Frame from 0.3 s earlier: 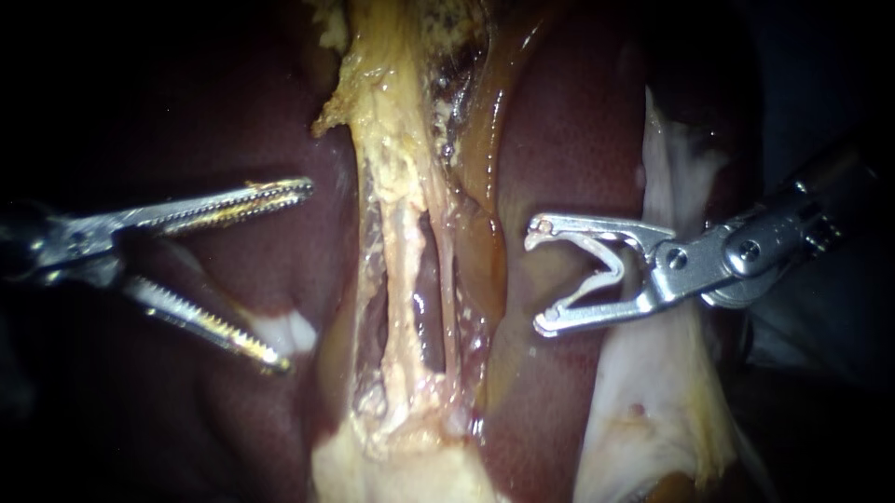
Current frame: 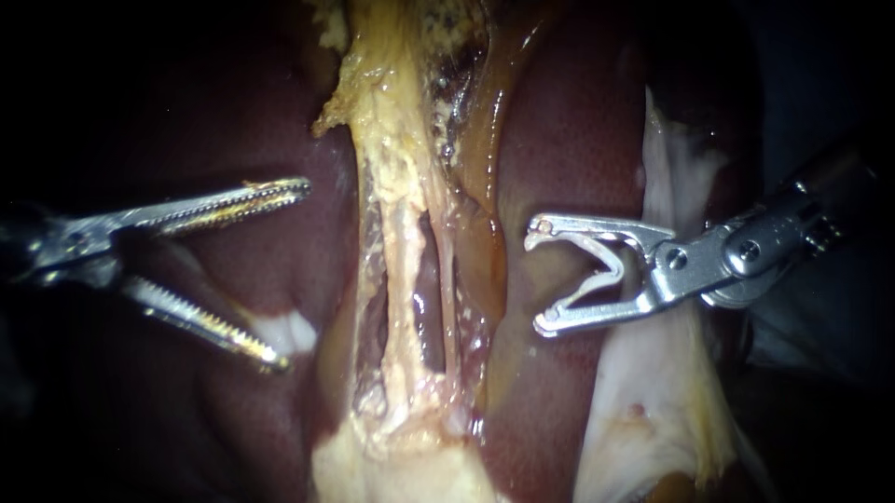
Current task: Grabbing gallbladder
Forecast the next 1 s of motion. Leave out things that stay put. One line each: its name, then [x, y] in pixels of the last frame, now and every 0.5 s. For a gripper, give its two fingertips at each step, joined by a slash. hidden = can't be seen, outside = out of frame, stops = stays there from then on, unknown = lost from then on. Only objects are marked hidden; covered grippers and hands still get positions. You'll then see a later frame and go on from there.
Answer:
left gripper: [309, 186]/[288, 366] [319, 94]/[327, 256] [345, 39]/[378, 183]

